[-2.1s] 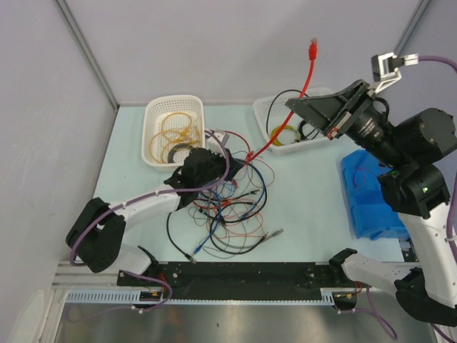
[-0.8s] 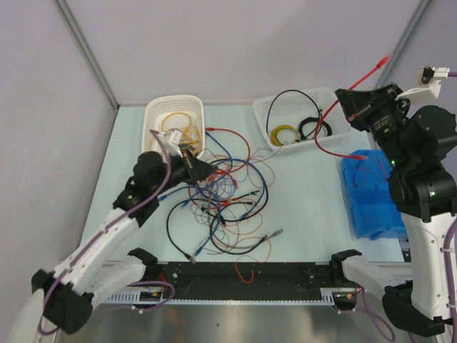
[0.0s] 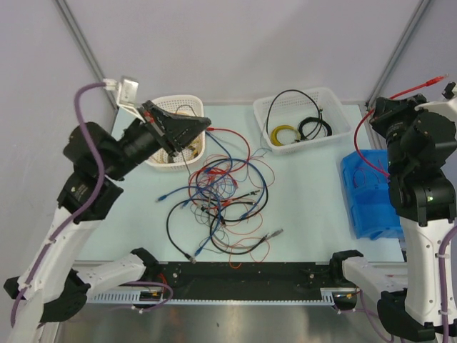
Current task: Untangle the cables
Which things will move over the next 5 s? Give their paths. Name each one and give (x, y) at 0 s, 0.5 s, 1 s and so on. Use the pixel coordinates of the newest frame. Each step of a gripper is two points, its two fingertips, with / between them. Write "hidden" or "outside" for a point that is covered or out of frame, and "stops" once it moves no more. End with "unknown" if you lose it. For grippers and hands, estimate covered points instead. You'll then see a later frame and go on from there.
short red ethernet cable: (370, 113) (369, 115) (369, 114) (376, 110) (382, 114) (366, 120) (344, 137) (316, 185) (305, 205) stops
thin grey wire: (191, 166) (202, 168) (213, 184) (217, 201) (216, 206) (216, 206) (217, 205) (217, 202) (217, 203) (217, 207) (216, 208)
robot's left gripper: (209, 119)/(209, 119) (217, 111)/(217, 111) (234, 139)/(234, 139) (230, 182)/(230, 182) (224, 186)/(224, 186) (226, 187)/(226, 187) (227, 181)/(227, 181) (230, 176)/(230, 176) (230, 183)/(230, 183) (230, 189)/(230, 189) (229, 192)/(229, 192)
robot's right gripper: (383, 99)/(383, 99) (379, 103)/(379, 103) (379, 103)/(379, 103) (389, 93)/(389, 93) (393, 105)/(393, 105) (380, 110)/(385, 119) (338, 90)/(347, 99) (382, 97)/(382, 97) (314, 114)/(323, 123) (276, 163)/(290, 167) (275, 195)/(288, 196)

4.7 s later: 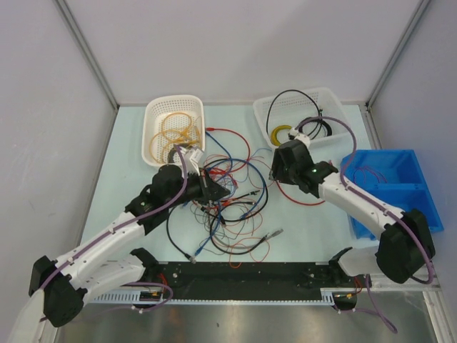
short red ethernet cable: (307, 204) (308, 204) (310, 216) (307, 228) (267, 190) (260, 178) (265, 179) (264, 178) (316, 124) (393, 139) (397, 139)
robot's left gripper: (229, 191)/(229, 191) (229, 192)/(229, 192) (229, 195)/(229, 195) (229, 196)/(229, 196) (229, 196)/(229, 196) (229, 196)/(229, 196) (227, 196)/(227, 196) (226, 199)/(226, 199) stops
robot's right gripper: (272, 174)/(285, 176) (281, 196)/(293, 197) (284, 196)/(292, 197) (283, 198)/(283, 198) (302, 147)/(302, 147) (340, 116)/(343, 118) (252, 157)/(267, 159) (256, 164)/(258, 164) (302, 115)/(302, 115) (387, 133)/(387, 133) (382, 133)/(382, 133)

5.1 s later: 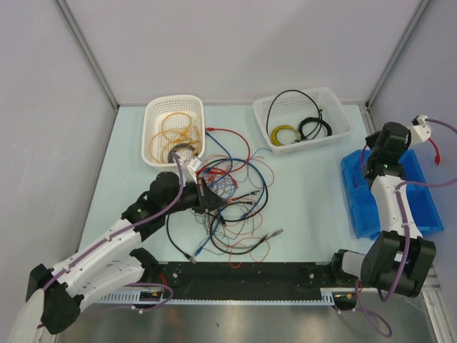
short red ethernet cable: (396, 139) (395, 145) (390, 172) (381, 178) (365, 181) (346, 184) (338, 187) (334, 188) (332, 186) (327, 183) (324, 184)
robot's left gripper: (226, 202)/(226, 202) (229, 203)/(229, 203) (230, 204)/(230, 204) (231, 205)/(231, 205) (232, 206)/(232, 206) (234, 201)/(234, 201) (240, 196)/(240, 196) (240, 193)/(240, 193) (238, 197)/(238, 197) (236, 200)/(236, 200) (237, 201)/(237, 201)
robot's right gripper: (378, 133)/(378, 133) (380, 141)/(380, 141) (370, 177)/(370, 177) (366, 175)/(370, 184) (350, 160)/(357, 180) (361, 165)/(369, 186) (334, 166)/(345, 183) (320, 176)/(333, 192) (317, 180)/(329, 194) (320, 180)/(324, 185) (319, 176)/(327, 186)

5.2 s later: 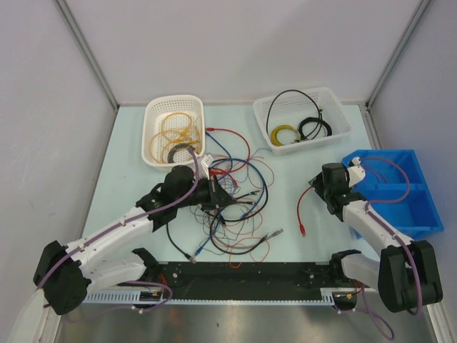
short red ethernet cable: (323, 184) (344, 169) (361, 155) (368, 150) (393, 159) (401, 167) (390, 168) (376, 174) (367, 175) stops
robot's left gripper: (236, 201)/(236, 201) (235, 202)/(235, 202) (235, 204)/(235, 204) (235, 204)/(235, 204) (234, 205)/(234, 205) (231, 207)/(231, 207) (230, 210)/(230, 210) (229, 210)/(229, 210) (230, 211)/(230, 211) (233, 191)/(233, 191) (231, 188)/(231, 188)
robot's right gripper: (315, 180)/(325, 191) (319, 177)/(319, 177) (357, 153)/(357, 153) (357, 142)/(357, 142) (399, 158)/(399, 158) (398, 163)/(398, 163) (382, 163)/(382, 163) (381, 153)/(385, 170) (336, 140)/(342, 154) (247, 174)/(260, 179) (221, 174)/(229, 181)

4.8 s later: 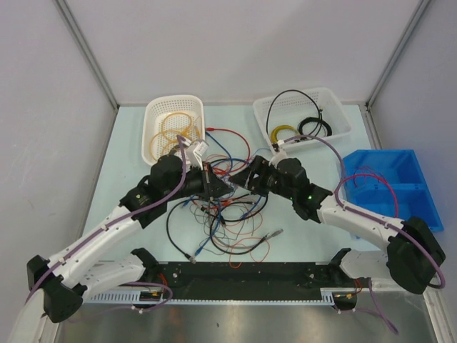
thin grey wire: (217, 206) (217, 206) (214, 193) (212, 183) (213, 180) (213, 180) (229, 179) (298, 138) (309, 87) (321, 68) (314, 77)
robot's left gripper: (233, 188)/(233, 188) (231, 188)/(231, 188) (226, 172)/(226, 172) (227, 144)/(227, 144) (229, 144)/(229, 144) (230, 144)/(230, 144) (214, 145)/(232, 144) (192, 156)/(211, 154) (196, 182)/(214, 181) (198, 194)/(216, 192) (201, 195)/(218, 192)
robot's right gripper: (230, 178)/(242, 183) (215, 170)/(221, 179) (217, 176)/(224, 183) (217, 187)/(225, 188) (215, 183)/(223, 179) (204, 175)/(214, 170) (228, 159)/(228, 159) (306, 91)/(306, 91) (314, 15)/(314, 15) outside (307, 29)/(307, 29)

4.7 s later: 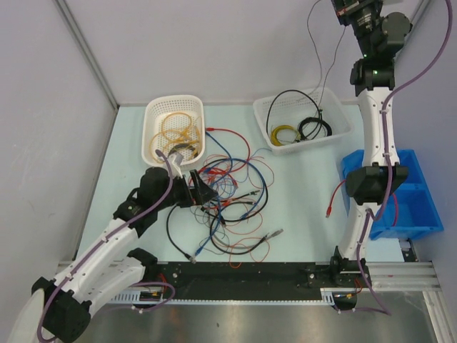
thin grey wire: (322, 64) (311, 83) (299, 102) (296, 109) (293, 117) (293, 123) stops
short black cable: (241, 218) (241, 218) (241, 218) (241, 218) (241, 218) (241, 218) (241, 218) (241, 218) (241, 218) (242, 214) (248, 196)
robot's right gripper: outside (296, 76)/(296, 76) (291, 101)/(291, 101) (304, 91)/(304, 91) (297, 104)/(311, 112) (250, 136)/(264, 137) (234, 204)/(249, 200) (241, 213)/(257, 208) (232, 222)/(245, 213) (237, 223)/(244, 217) (241, 214)/(241, 214)

